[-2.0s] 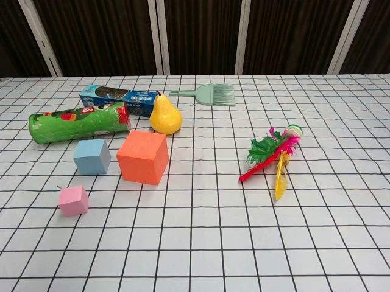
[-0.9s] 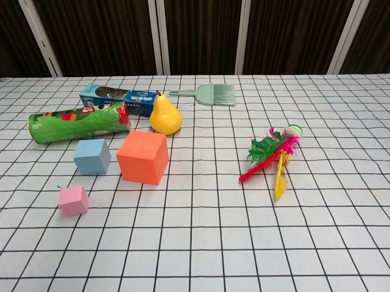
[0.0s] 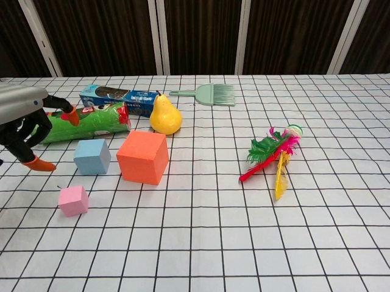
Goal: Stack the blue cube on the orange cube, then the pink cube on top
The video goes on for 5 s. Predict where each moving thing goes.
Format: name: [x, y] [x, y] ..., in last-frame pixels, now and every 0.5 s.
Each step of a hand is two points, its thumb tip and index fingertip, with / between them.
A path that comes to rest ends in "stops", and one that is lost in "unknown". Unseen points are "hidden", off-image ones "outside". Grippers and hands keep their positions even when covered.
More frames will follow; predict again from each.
blue cube: [93, 157] [93, 157] [93, 157] [93, 157] [93, 157] [93, 157] [95, 151] [100, 126] [129, 129] [142, 132] [137, 131]
robot hand: [55, 168]/[76, 124] [54, 164]/[73, 123] [68, 164]/[81, 129] [77, 162]/[89, 132] [84, 165]/[94, 137] [90, 165]/[97, 139] [92, 159]/[100, 134] [95, 134]/[105, 107] [124, 135]/[134, 109] [138, 138]/[148, 113] [133, 138]/[143, 112]

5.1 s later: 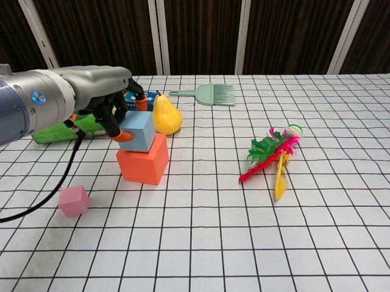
robot hand: [132, 137]/[143, 112] [134, 140]/[145, 114] [137, 138]/[148, 113] [134, 137]/[146, 113] [130, 136]/[142, 112] [130, 137]/[142, 113] [132, 140]/[146, 114] [129, 144]/[148, 103] [93, 141]/[120, 79] [24, 186]/[52, 136] [44, 209]/[63, 168]

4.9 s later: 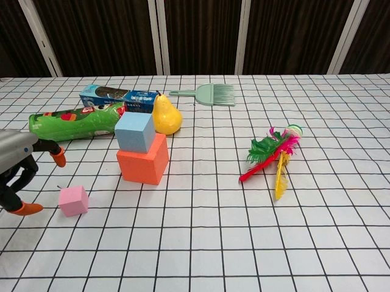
pink cube: [74, 201] [74, 201] [74, 201] [74, 201] [74, 201] [75, 195] [68, 171] [58, 122] [90, 101] [116, 98] [121, 107]
robot hand: [42, 208]/[63, 166] [49, 212]/[65, 176] [57, 217]/[72, 181] [67, 216]/[80, 186] [68, 213]/[79, 187] [69, 205]/[79, 182] [62, 181]/[73, 157] [51, 131]/[64, 107] [84, 107]/[98, 87] [110, 103]/[125, 85] [115, 112]/[131, 94]

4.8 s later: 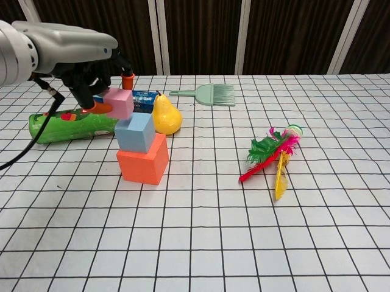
pink cube: [118, 103] [127, 112] [130, 111] [132, 111] [130, 111] [126, 111] stops
robot hand: [112, 108]/[127, 91] [121, 117]/[136, 99] [124, 116]/[139, 98] [126, 116]/[141, 98] [124, 116]/[139, 98] [120, 116]/[135, 98] [121, 117]/[136, 99] [118, 129]/[147, 90] outside outside outside

